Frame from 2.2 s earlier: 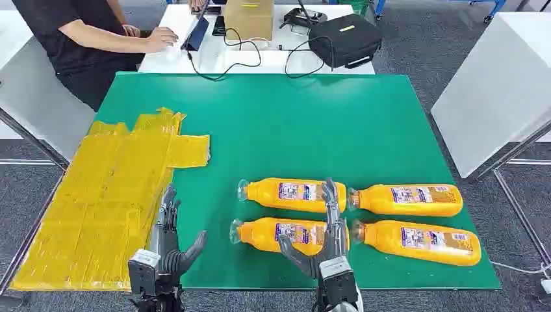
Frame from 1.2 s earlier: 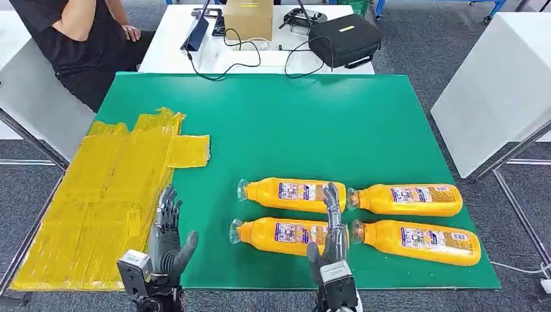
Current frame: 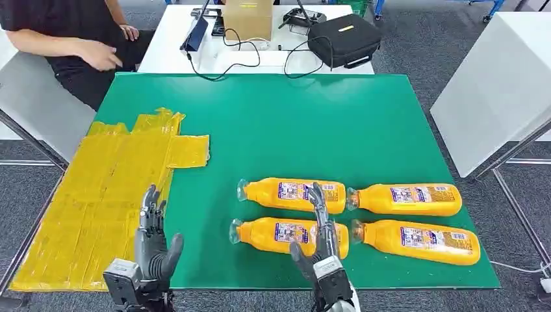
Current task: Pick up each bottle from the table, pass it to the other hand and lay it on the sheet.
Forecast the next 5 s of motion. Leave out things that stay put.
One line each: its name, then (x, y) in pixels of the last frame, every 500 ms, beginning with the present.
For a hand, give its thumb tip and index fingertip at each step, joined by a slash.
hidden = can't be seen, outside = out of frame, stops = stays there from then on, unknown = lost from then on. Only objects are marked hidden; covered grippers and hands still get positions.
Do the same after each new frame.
left robot hand: (178, 234)/(153, 185) (198, 232)/(159, 187) (205, 230)/(167, 184) (212, 228)/(175, 180) (219, 226)/(182, 177) (218, 224)/(182, 176) (221, 221)/(185, 172) (224, 217)/(188, 169) (223, 216)/(187, 168) (220, 216)/(185, 168) (219, 213)/(184, 165)
right robot hand: (294, 244)/(314, 183) (275, 254)/(307, 192) (275, 251)/(302, 190) (275, 247)/(298, 189) (275, 243)/(293, 187) (285, 236)/(305, 180) (283, 239)/(300, 189) (280, 241)/(296, 198) (284, 246)/(296, 207) (289, 251)/(297, 217) (296, 250)/(301, 215)
human hand on the left: (114, 49)/(122, 65) (110, 91)/(105, 106) (110, 91)/(105, 106) (110, 91)/(105, 106) (110, 91)/(105, 106) (110, 91)/(105, 106) (111, 94)/(105, 108) (112, 96)/(106, 111) (113, 98)/(107, 113) stops
human hand on the right: (124, 36)/(131, 40) (125, 38)/(132, 41) (126, 38)/(133, 42) (127, 39)/(133, 43) (127, 40)/(134, 43) (127, 40)/(134, 43) (128, 42)/(134, 45) (128, 44)/(134, 48) (129, 47)/(135, 50) stops

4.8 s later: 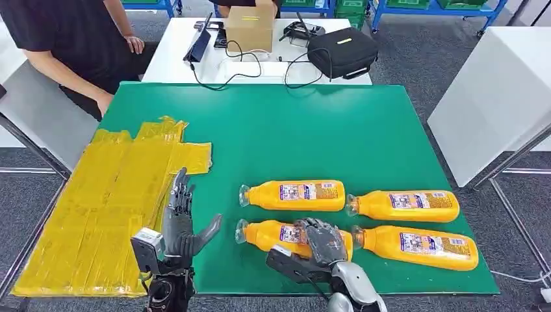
orange juice bottle: (295, 239) (305, 224) (290, 220) (274, 221) (268, 196) (253, 157) (229, 171) (206, 185) (185, 197) (174, 213) (165, 224)
left robot hand: (219, 215)/(184, 168) (220, 209)/(184, 160) (220, 208)/(183, 159) (217, 213)/(181, 166) (217, 211)/(186, 166) (225, 213)/(204, 166) (220, 212)/(200, 167) (215, 211)/(197, 168) (212, 210)/(194, 170) (204, 221)/(190, 187) (200, 228)/(180, 203)
right robot hand: (292, 254)/(297, 222) (301, 243)/(308, 203) (296, 239)/(295, 203) (283, 248)/(286, 206) (274, 225)/(283, 181) (258, 187)/(273, 146) (237, 200)/(249, 160) (216, 214)/(225, 175) (198, 225)/(206, 187) (191, 240)/(196, 200) (192, 252)/(194, 208)
human hand on the left: (114, 101)/(108, 116) (113, 102)/(107, 117) (108, 103)/(102, 118) (104, 97)/(98, 112) stops
human hand on the right: (131, 50)/(137, 53) (129, 51)/(135, 55) (124, 52)/(131, 55) (121, 44)/(127, 47) stops

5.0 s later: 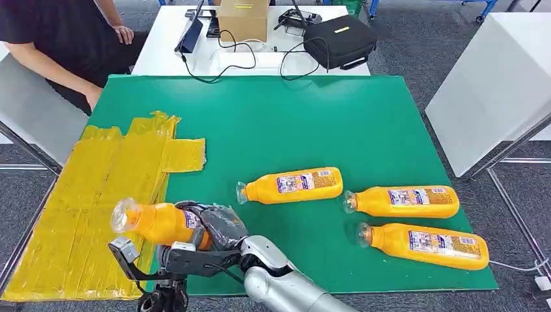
orange juice bottle: (165, 224) (164, 213) (148, 210) (141, 200) (160, 198) (179, 205) (173, 203) (166, 194) (166, 177) (158, 155) (148, 133)
left robot hand: (200, 228)/(180, 203) (185, 215)/(168, 191) (170, 209)/(151, 188) (168, 200)/(123, 184) (179, 211)/(160, 177) (194, 221)/(190, 183) (188, 220)/(187, 182) (180, 211)/(172, 169) (166, 201)/(140, 163) (163, 204)/(142, 165) (164, 209)/(154, 167)
right robot hand: (192, 252)/(194, 208) (204, 234)/(205, 179) (220, 221)/(227, 166) (236, 221)/(243, 166) (249, 224)/(252, 168) (252, 228)/(252, 177) (252, 231)/(252, 182) (250, 233)/(249, 187) (249, 236)/(251, 192) (264, 240)/(272, 194) (281, 245)/(296, 195)
human hand on the left: (104, 96)/(98, 110) (104, 96)/(98, 110) (104, 96)/(98, 110) (104, 96)/(98, 110) (104, 96)/(98, 110) (107, 96)/(101, 111) (108, 97)/(102, 111) (108, 97)/(102, 111) (108, 88)/(104, 98) (111, 92)/(110, 104) (115, 100)/(118, 117)

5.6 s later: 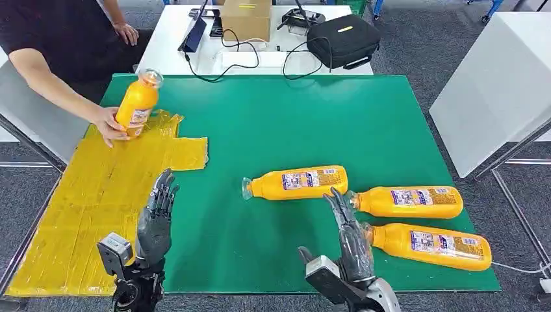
orange juice bottle: (136, 106) (154, 66) (160, 56) stops
left robot hand: (165, 216)/(169, 170) (157, 217)/(162, 169) (152, 217)/(157, 169) (154, 215)/(159, 167) (158, 213)/(162, 166) (162, 211)/(165, 164) (159, 214)/(162, 166) (156, 216)/(159, 169) (154, 215)/(157, 168) (153, 212)/(156, 164) (155, 215)/(158, 169)
right robot hand: (302, 250)/(325, 196) (370, 271)/(404, 215) (399, 276)/(434, 226) (414, 273)/(445, 224) (428, 269)/(454, 220) (442, 265)/(463, 216) (449, 280)/(470, 233) (455, 295)/(476, 250) (442, 281)/(462, 236) (429, 260)/(449, 217) (437, 269)/(454, 226)
human hand on the left: (120, 109)/(127, 131) (144, 81)/(161, 94) (152, 71)/(161, 84) (140, 76)/(143, 90) (124, 85)/(123, 98) (108, 93)/(102, 106) stops

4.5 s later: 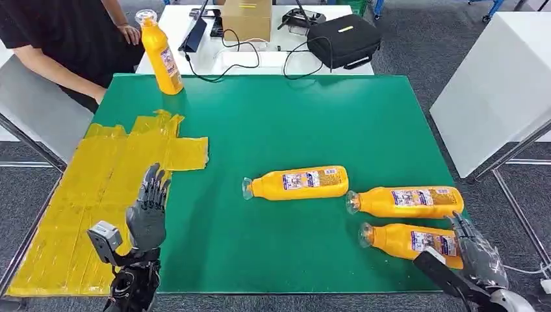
orange juice bottle: (162, 55) (162, 55) (162, 55) (162, 55) (162, 55) (162, 55) (163, 56) (163, 56) (164, 57) (164, 58) (152, 62)
orange juice bottle: (425, 245) (427, 247) (435, 253) (437, 253) (437, 253) (435, 254) (435, 252) (434, 250) (435, 250) (438, 255) (433, 239)
orange juice bottle: (407, 202) (407, 202) (407, 202) (407, 202) (407, 202) (407, 202) (408, 202) (409, 203) (408, 202) (407, 198) (393, 188)
left robot hand: (153, 212)/(156, 164) (155, 215)/(158, 169) (148, 227)/(152, 179) (151, 219)/(156, 172) (155, 216)/(160, 169) (158, 215)/(162, 168) (162, 206)/(165, 160) (166, 197)/(169, 152) (169, 194)/(172, 149) (169, 199)/(172, 154) (176, 203)/(179, 157)
right robot hand: (429, 260)/(449, 217) (437, 269)/(454, 226) (461, 295)/(474, 247) (461, 276)/(477, 227) (460, 281)/(475, 234) (456, 291)/(470, 247) (448, 283)/(460, 239) (440, 275)/(451, 231) (438, 273)/(452, 234) (448, 283)/(469, 254) (437, 265)/(462, 244)
human hand on the left: (108, 93)/(102, 106) (108, 93)/(102, 106) (108, 93)/(102, 106) (108, 93)/(102, 106) (108, 93)/(102, 106) (108, 93)/(103, 106) (109, 94)/(103, 107) (110, 94)/(104, 107) (110, 95)/(104, 108) (109, 97)/(104, 109) (97, 102)/(92, 115)
human hand on the right: (128, 41)/(135, 45) (128, 41)/(135, 45) (128, 41)/(135, 45) (128, 41)/(135, 45) (128, 41)/(135, 45) (128, 41)/(135, 45) (129, 42)/(136, 45) (130, 42)/(137, 45) (131, 43)/(137, 46) (130, 44)/(137, 47) (116, 50)/(122, 53)

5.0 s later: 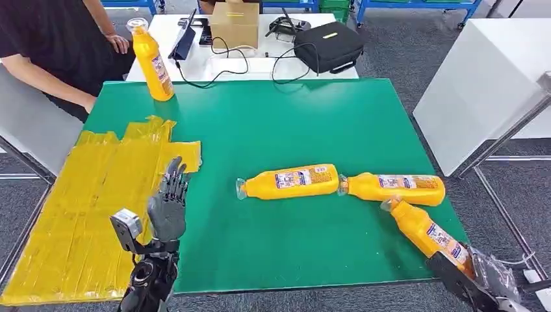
orange juice bottle: (433, 239) (407, 210) (350, 150) (288, 128) (208, 145) (197, 164) (192, 170) (177, 162) (159, 151) (153, 150) (164, 165)
left robot hand: (176, 203)/(179, 157) (179, 201)/(180, 155) (188, 185)/(187, 142) (204, 177)/(198, 139) (223, 184)/(206, 153) (218, 197)/(201, 160) (217, 201)/(204, 161) (205, 188)/(181, 157) (190, 171)/(152, 153) (178, 170)/(140, 150) (169, 192)/(156, 152)
right robot hand: (437, 265)/(462, 244) (407, 242)/(432, 213) (348, 192)/(373, 152) (288, 178)/(314, 135) (213, 204)/(238, 163) (209, 220)/(230, 178) (208, 223)/(225, 179) (210, 225)/(222, 180) (213, 225)/(220, 181) (222, 223)/(225, 179) (238, 215)/(242, 174)
human hand on the right: (116, 50)/(122, 53) (118, 47)/(124, 50) (123, 42)/(129, 45) stops

